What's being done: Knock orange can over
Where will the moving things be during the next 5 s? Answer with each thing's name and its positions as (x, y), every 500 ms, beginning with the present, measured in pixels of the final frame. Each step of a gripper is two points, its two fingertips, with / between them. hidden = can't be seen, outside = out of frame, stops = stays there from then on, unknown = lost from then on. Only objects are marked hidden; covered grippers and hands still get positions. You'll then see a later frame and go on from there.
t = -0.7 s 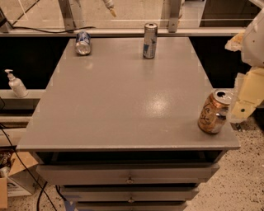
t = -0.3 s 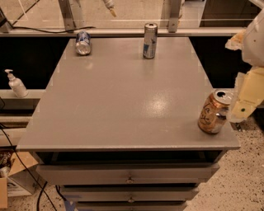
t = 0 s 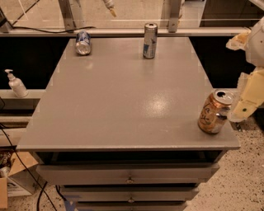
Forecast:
orange can: (215, 112) (215, 112) (215, 112) (215, 111) (214, 109) (206, 105) (198, 104) (196, 103) (195, 103) (187, 97) (177, 90)
robot gripper: (232, 119)/(227, 46) (228, 123)/(226, 54) (225, 127)/(225, 63) (220, 127)/(222, 74) (212, 117)/(214, 89) (202, 113)/(205, 87) (195, 113)/(197, 86) (193, 113)/(193, 86) (192, 113)/(192, 85) (185, 107)/(183, 81) (175, 101)/(172, 76)

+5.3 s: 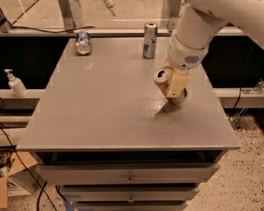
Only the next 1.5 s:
orange can: (170, 85) (168, 85) (165, 84) (164, 84)
robot gripper: (169, 97)/(165, 72) (166, 97)/(163, 73) (164, 96)/(161, 75) (162, 96)/(160, 75)

